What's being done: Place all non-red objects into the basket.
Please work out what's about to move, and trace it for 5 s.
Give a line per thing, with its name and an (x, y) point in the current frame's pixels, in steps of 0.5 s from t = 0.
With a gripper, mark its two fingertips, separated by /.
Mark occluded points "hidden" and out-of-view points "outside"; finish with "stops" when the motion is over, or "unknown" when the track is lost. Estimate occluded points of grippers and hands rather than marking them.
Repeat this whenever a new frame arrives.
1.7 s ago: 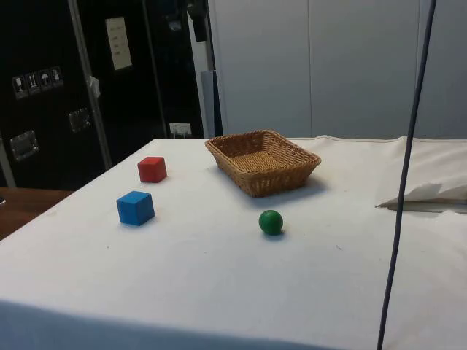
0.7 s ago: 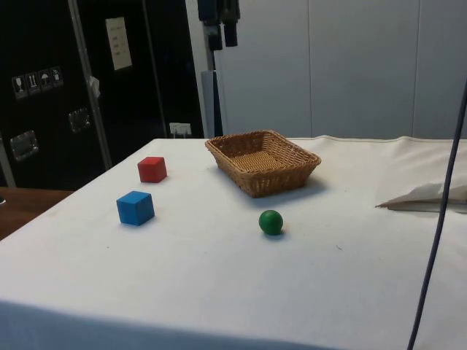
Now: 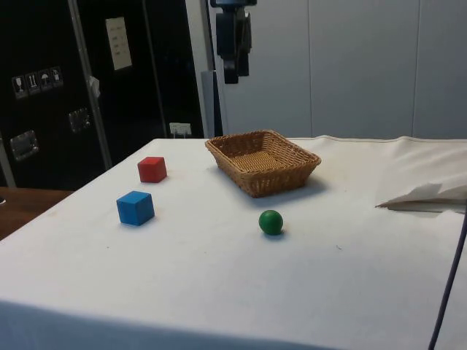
black robot gripper: (231, 82)/(243, 75) (240, 110)/(250, 100) (250, 138)/(258, 124) (258, 165)/(265, 148) (261, 184)/(269, 165) (265, 202)/(272, 183) (266, 216)/(274, 196) (268, 229)/(275, 207) (269, 236)/(275, 214) (268, 231)/(275, 209) (270, 229)/(274, 212)

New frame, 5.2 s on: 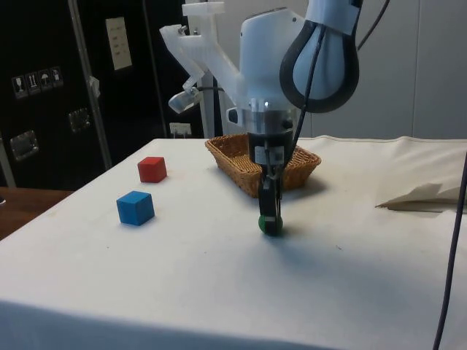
green ball: (271, 223) (266, 218) (259, 192) (256, 161) (257, 144) (259, 131) (260, 132) (260, 143) (260, 152) (256, 157) (252, 161)
black robot gripper: (271, 230)/(274, 217) (265, 226)/(269, 212) (258, 198)/(262, 186) (255, 167)/(259, 157) (256, 149)/(261, 141) (258, 135)/(263, 128) (258, 135)/(264, 129) (257, 146)/(264, 140) (257, 155)/(265, 149) (255, 160)/(269, 151) (254, 164)/(272, 152)

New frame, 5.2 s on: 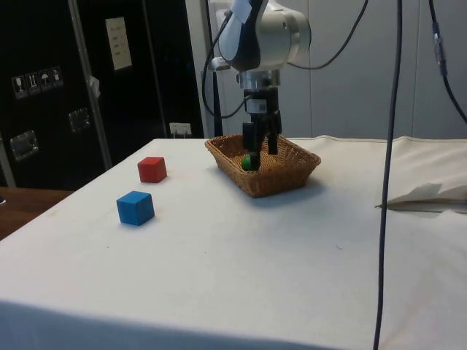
black robot gripper: (254, 166)/(273, 153) (246, 143)/(265, 134) (233, 127)/(253, 119) (213, 119)/(235, 112) (193, 118)/(217, 111) (184, 124)/(207, 115) (161, 139)/(185, 130) (144, 167)/(168, 153) (134, 185)/(157, 169) (126, 194)/(150, 178) (115, 207)/(139, 190)

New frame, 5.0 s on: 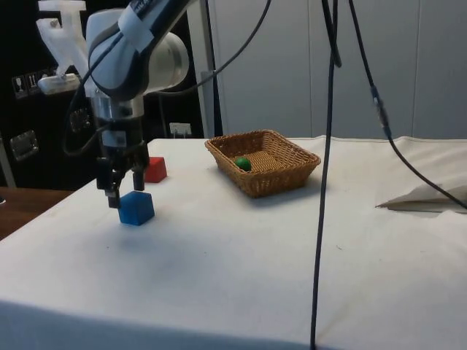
blue cube: (136, 208) (136, 208) (135, 208) (135, 209) (134, 209) (140, 192) (156, 171) (174, 153) (191, 139) (207, 129) (224, 122)
black robot gripper: (115, 207)/(139, 190) (117, 219)/(141, 199) (119, 219)/(140, 201) (121, 220)/(139, 202) (123, 220)/(139, 203) (129, 202)/(145, 186) (146, 181)/(160, 167) (164, 163)/(177, 150) (182, 147)/(194, 135) (198, 138)/(210, 126) (215, 130)/(227, 119)

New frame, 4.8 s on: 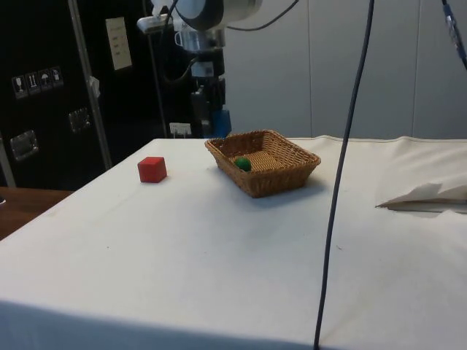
blue cube: (217, 124) (234, 119) (249, 117) (251, 128) (254, 139) (257, 151) (258, 156) stops
black robot gripper: (208, 133)/(220, 121) (226, 127)/(237, 116) (241, 125)/(251, 114) (244, 136)/(253, 125) (245, 144)/(255, 132) (246, 151)/(257, 138) (245, 152)/(258, 139) (248, 138)/(260, 127) (242, 120)/(257, 111) (228, 115)/(245, 107) (212, 120)/(231, 111)

